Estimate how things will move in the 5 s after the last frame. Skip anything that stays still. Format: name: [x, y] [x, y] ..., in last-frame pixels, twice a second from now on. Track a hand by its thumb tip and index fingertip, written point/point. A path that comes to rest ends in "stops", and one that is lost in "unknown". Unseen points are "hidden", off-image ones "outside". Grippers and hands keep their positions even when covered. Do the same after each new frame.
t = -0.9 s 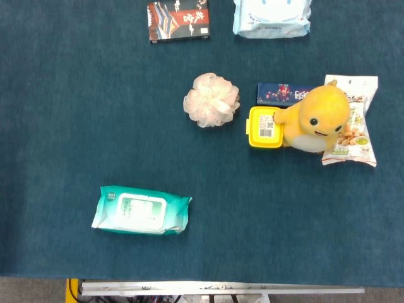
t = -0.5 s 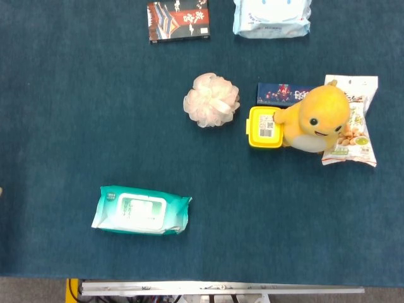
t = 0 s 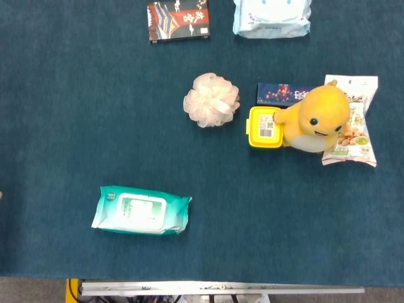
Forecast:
right robot hand: outside [357, 131]/[349, 67] [319, 134]/[307, 61] [303, 138]/[285, 68] [296, 132]/[271, 81] [305, 121]/[274, 86] [316, 119]/[281, 88] [318, 122]/[285, 93] [321, 123]/[289, 93] [325, 126]/[292, 96] [328, 125]/[295, 94]

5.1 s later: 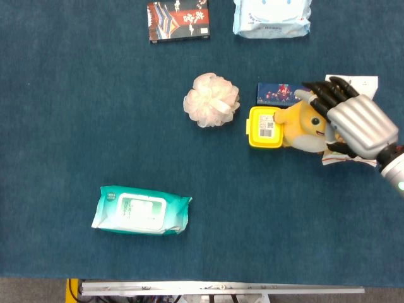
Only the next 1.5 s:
right robot hand: [329, 124]/[296, 93] [328, 124]/[294, 93] [356, 119]/[335, 73] [403, 150]/[393, 87]

